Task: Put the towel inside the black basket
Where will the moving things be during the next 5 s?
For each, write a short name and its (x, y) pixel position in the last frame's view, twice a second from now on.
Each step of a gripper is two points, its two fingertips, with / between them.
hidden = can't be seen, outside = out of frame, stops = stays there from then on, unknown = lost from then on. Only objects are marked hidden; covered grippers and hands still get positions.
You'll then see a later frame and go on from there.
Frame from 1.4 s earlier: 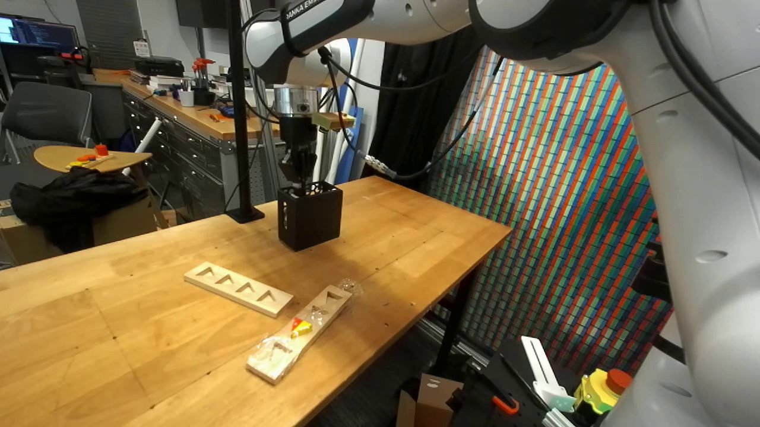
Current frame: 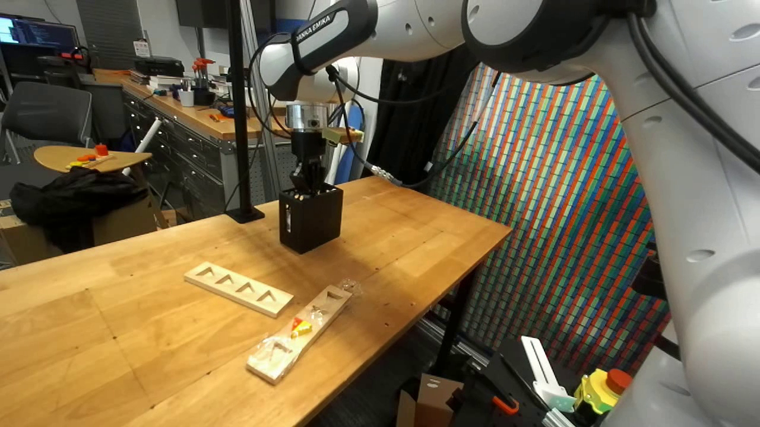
gripper: (312, 209)/(312, 209) (314, 216)/(314, 216) (314, 223)/(314, 223) (316, 221)/(316, 221) (317, 209)/(317, 209) (319, 203)/(318, 203) (329, 198)/(329, 198) (331, 196)/(331, 196) (330, 200)/(330, 200) (327, 206)/(327, 206) (322, 215)/(322, 215)

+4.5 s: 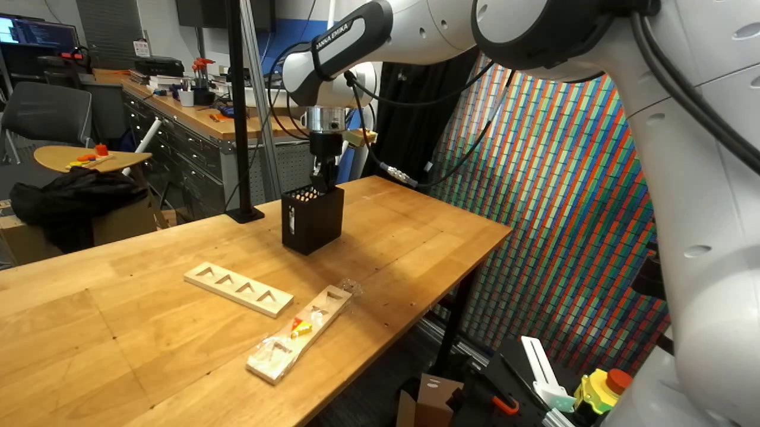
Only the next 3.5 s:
gripper: (327, 206)/(327, 206) (322, 215)/(322, 215) (320, 216)/(320, 216) (314, 225)/(313, 225) (314, 223)/(313, 223) (318, 201)/(318, 201) (333, 175)/(333, 175) (350, 164)/(347, 167)

